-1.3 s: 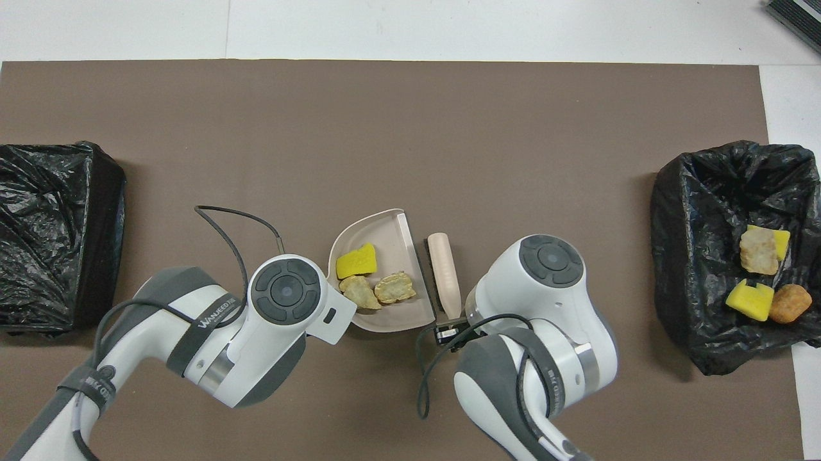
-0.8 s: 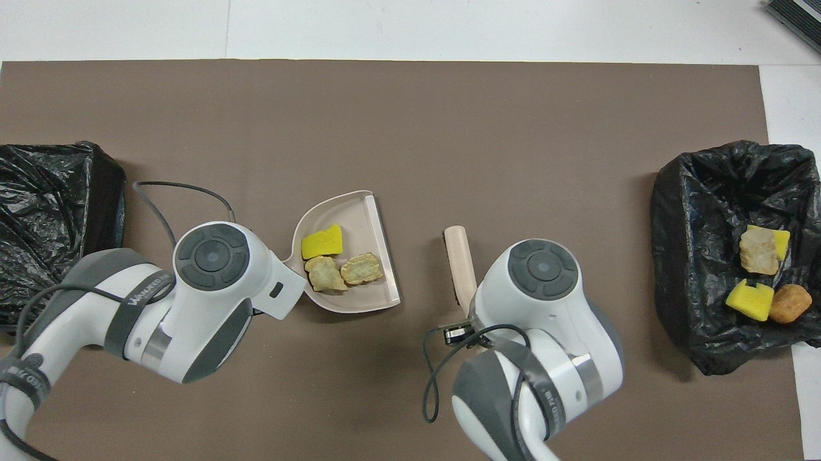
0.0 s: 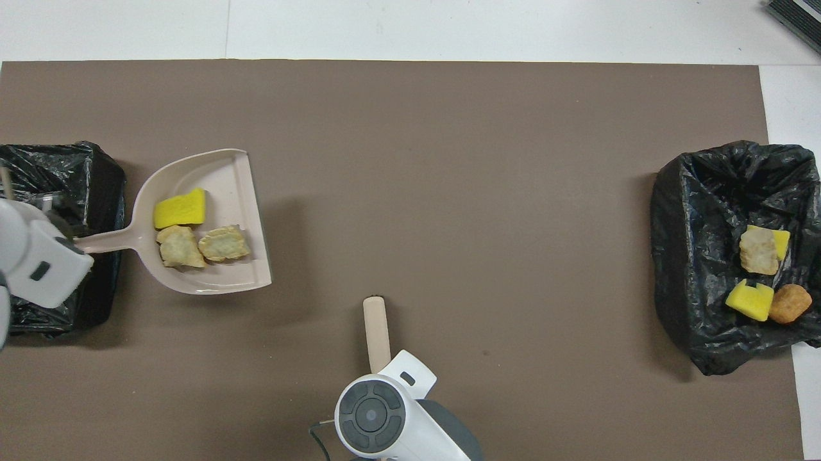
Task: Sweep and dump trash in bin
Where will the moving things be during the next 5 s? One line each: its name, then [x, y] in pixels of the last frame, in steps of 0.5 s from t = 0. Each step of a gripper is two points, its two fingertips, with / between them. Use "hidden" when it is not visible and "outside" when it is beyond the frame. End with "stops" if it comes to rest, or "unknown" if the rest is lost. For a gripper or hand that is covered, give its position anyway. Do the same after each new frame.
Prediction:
beige dustpan: [190, 224] [45, 203] [4, 243] hidden hidden [47, 208] [153, 177] [263, 169] [349, 182] [365, 186] [366, 187]
yellow sponge piece: [180, 207] [23, 193] hidden hidden [17, 234] hidden hidden hidden [17, 234] stops
tan food scrap: [181, 247] [32, 237] hidden hidden [32, 220] hidden hidden hidden [32, 220] stops
tan food scrap: [224, 243] [78, 222] hidden [17, 250] [46, 252] hidden hidden hidden [46, 252] stops
robot's left gripper: [88, 254]/[84, 234] outside outside outside outside outside [108, 260]/[87, 251] [249, 243]/[229, 241] [363, 246]/[346, 247] [382, 247]/[354, 249] [362, 228]/[313, 231]
robot's right gripper: [394, 411]/[381, 413] [404, 399]/[364, 402] [466, 330]/[410, 338] [555, 268]/[497, 277] [660, 237]/[601, 244] [759, 221]/[694, 221] [788, 220]/[717, 220] stops

